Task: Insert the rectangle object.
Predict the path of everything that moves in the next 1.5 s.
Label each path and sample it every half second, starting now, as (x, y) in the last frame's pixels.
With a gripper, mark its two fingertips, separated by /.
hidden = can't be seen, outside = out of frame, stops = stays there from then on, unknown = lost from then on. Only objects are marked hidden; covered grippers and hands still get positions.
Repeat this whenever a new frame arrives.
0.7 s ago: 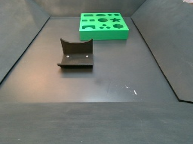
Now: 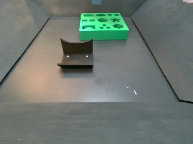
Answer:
blue rectangular block: (97, 1) (92, 3) (90, 5) (88, 6)
robot gripper: outside (85, 0)/(97, 1) (84, 2)/(95, 2) (82, 3)/(94, 3)

